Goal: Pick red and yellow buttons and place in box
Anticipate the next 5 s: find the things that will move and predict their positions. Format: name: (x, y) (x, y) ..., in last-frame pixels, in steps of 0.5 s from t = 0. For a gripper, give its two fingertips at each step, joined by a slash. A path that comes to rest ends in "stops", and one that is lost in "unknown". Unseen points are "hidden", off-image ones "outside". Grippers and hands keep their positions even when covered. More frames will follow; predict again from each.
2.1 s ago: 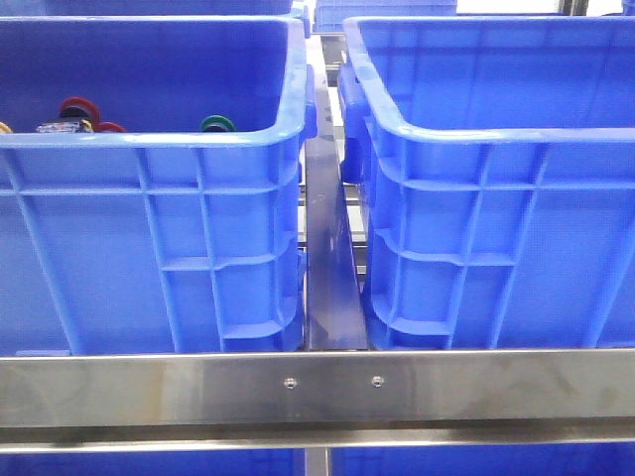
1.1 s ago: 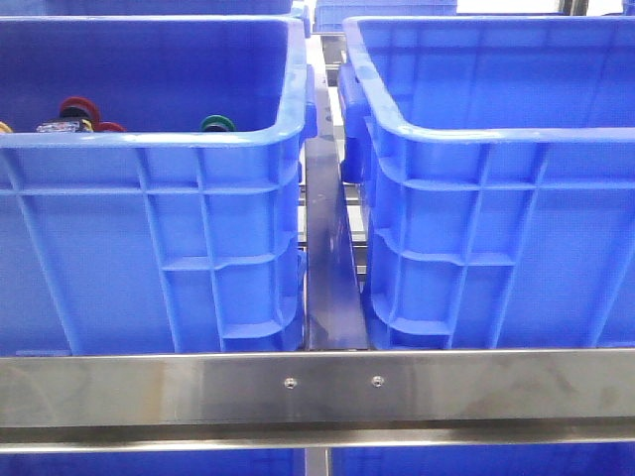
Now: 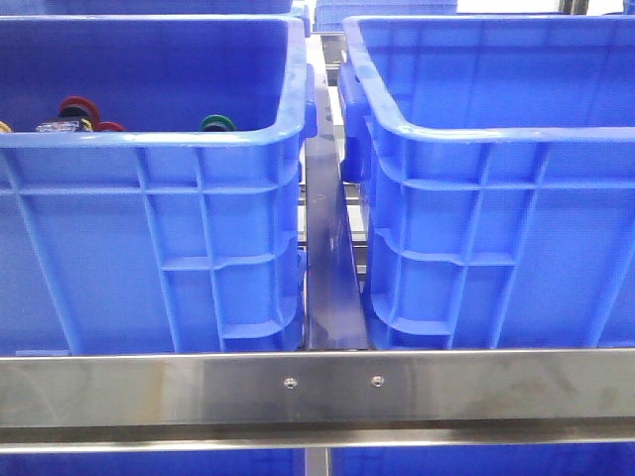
red push button: (67, 122) (67, 122) (67, 122) (68, 123) (64, 117) (32, 66) hidden hidden hidden hidden hidden
left gripper: outside (16, 94)/(106, 90) (15, 115)/(105, 115) (25, 137)/(103, 139) (31, 138)/(81, 139) (3, 91)/(54, 90) outside outside outside outside outside

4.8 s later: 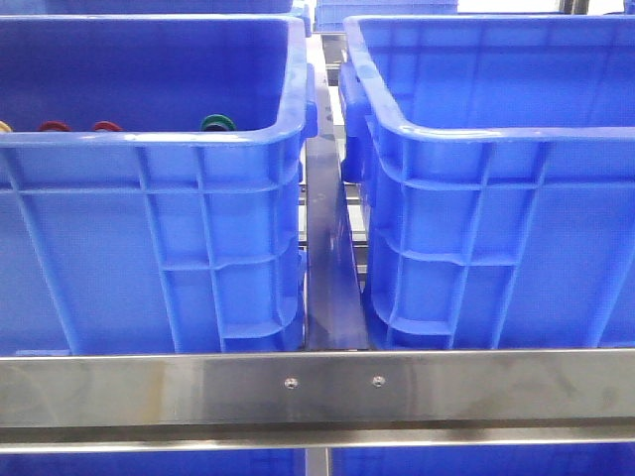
red push button: hidden hidden hidden hidden hidden hidden hidden (249, 2) (452, 24) (536, 80) hidden

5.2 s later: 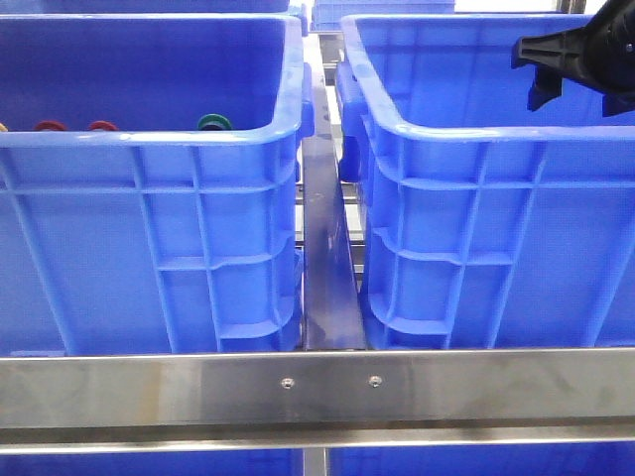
right gripper: (531, 109)/(606, 116) (582, 21)/(633, 25) outside outside outside outside outside outside outside outside outside

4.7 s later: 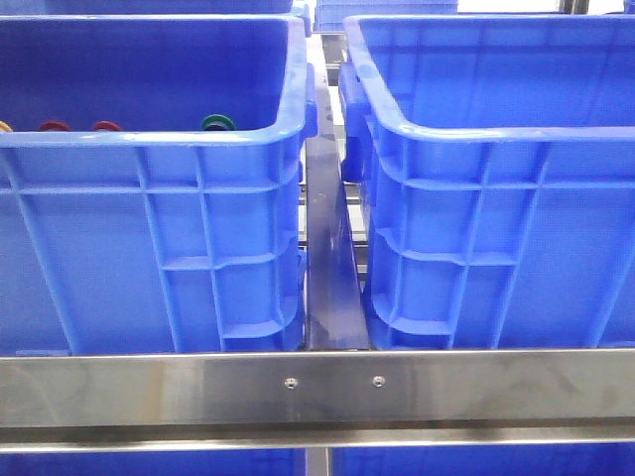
yellow push button: (2, 133) hidden hidden (2, 133) (1, 117) (0, 105) hidden hidden hidden hidden hidden

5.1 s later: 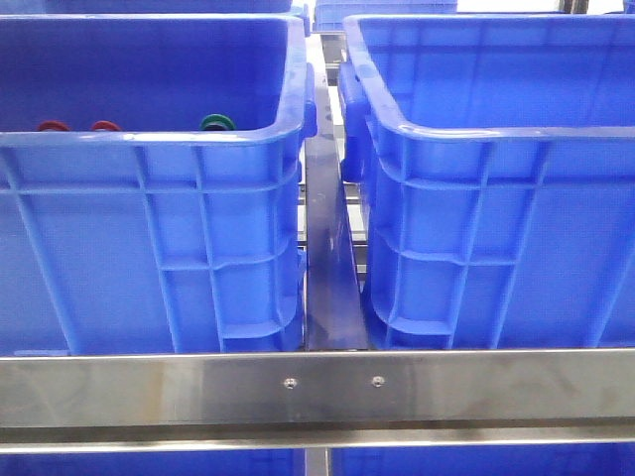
yellow push button: hidden hidden hidden hidden hidden (512, 23) (514, 73) (527, 131) hidden hidden hidden
right gripper: outside outside outside outside outside (498, 12)/(531, 20) (490, 64)/(525, 71) (477, 110)/(532, 115) (510, 25)/(593, 31) outside outside

